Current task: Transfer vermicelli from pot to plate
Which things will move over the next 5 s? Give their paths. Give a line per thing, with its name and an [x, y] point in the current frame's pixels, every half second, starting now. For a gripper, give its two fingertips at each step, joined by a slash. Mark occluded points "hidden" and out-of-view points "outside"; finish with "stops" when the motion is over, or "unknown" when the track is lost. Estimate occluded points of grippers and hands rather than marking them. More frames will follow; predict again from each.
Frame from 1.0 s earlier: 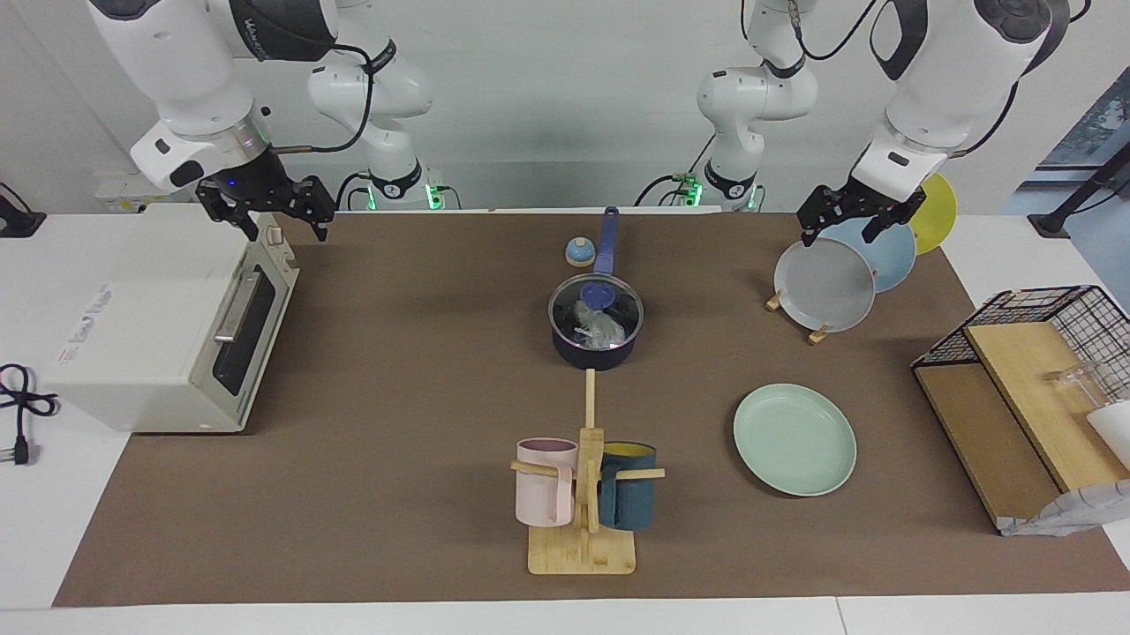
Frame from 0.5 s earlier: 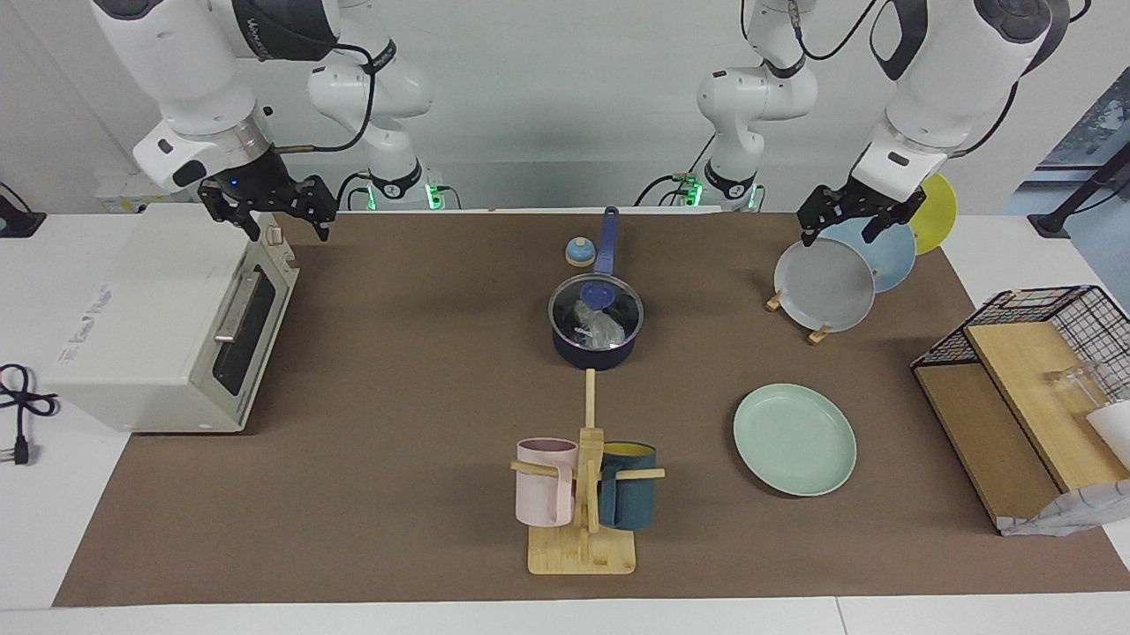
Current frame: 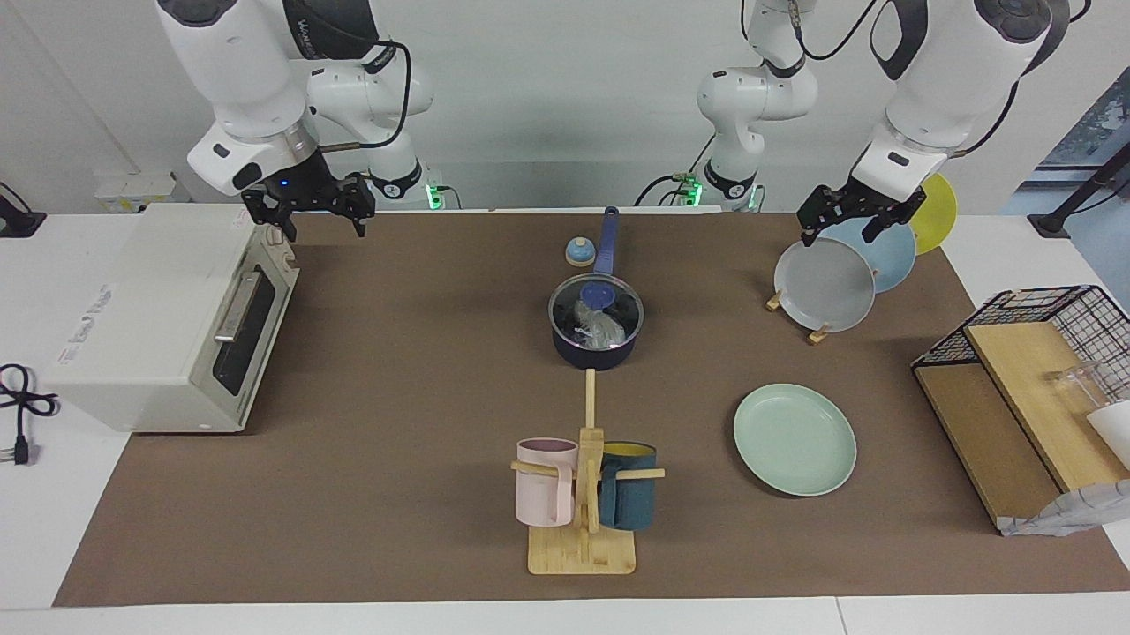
glass lid with blue knob: [595, 312] [595, 312] [595, 312] [595, 312] [595, 312] [598, 312] [597, 312] [546, 330] [435, 358] [381, 374] [385, 373]
robot's left gripper: [810, 242]/[866, 237] [810, 242]/[866, 237] [810, 242]/[866, 237] [811, 242]/[867, 238] [812, 242]/[868, 238] [812, 242]/[869, 238] [812, 242]/[869, 237] [814, 245]/[870, 241] [712, 263]/[767, 261] [585, 315]/[633, 316] [573, 324]/[620, 326]
robot's right gripper: [294, 237]/[357, 233] [415, 242]/[475, 239] [545, 272]/[599, 273] [570, 289]/[621, 290] [579, 295]/[627, 294] [581, 295]/[619, 295] [581, 297]/[614, 296] [532, 310]/[569, 306] [403, 347]/[442, 337] [353, 366]/[389, 355] [363, 363]/[397, 353]

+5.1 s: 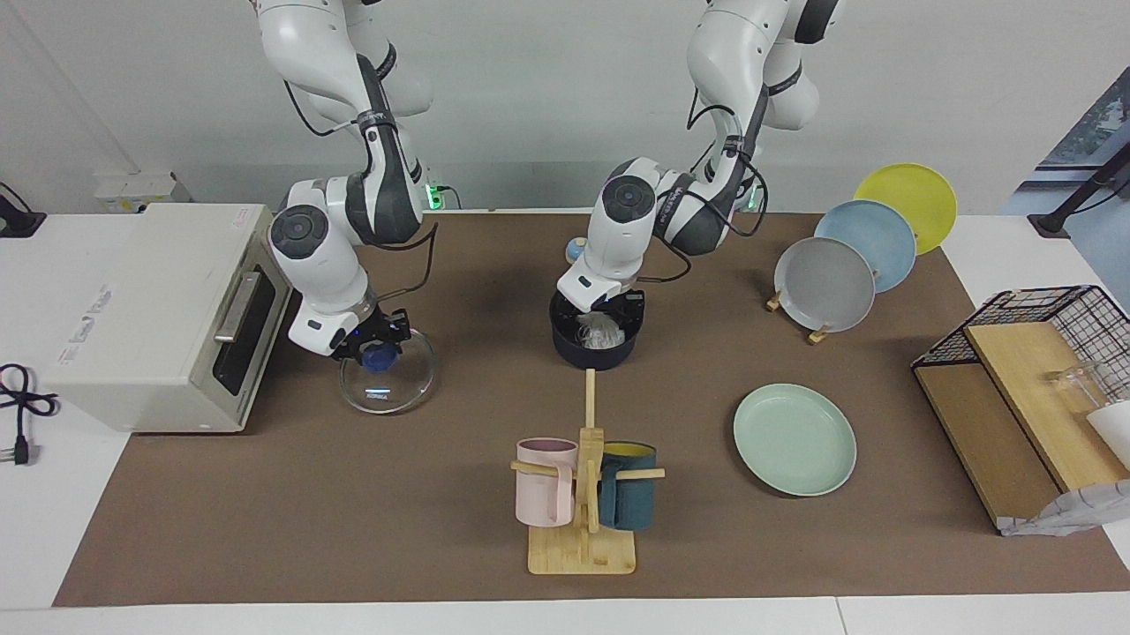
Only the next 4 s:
white vermicelli bundle: [599, 328] [599, 330] [607, 326] [743, 325] [808, 390] [800, 431] stops
robot's left gripper: [571, 326]/[617, 328] [575, 332]/[611, 334] [608, 321]/[613, 321] [751, 302]/[757, 301] [827, 386]/[832, 385] [811, 427]/[816, 427] [805, 424]/[834, 422] [831, 299]/[886, 294] [812, 252]/[866, 246]
robot's right gripper: [364, 362]/[398, 351] [367, 360]/[400, 350] [354, 357]/[403, 342] [306, 307]/[364, 294] [252, 242]/[315, 232] [248, 236]/[310, 227] stops

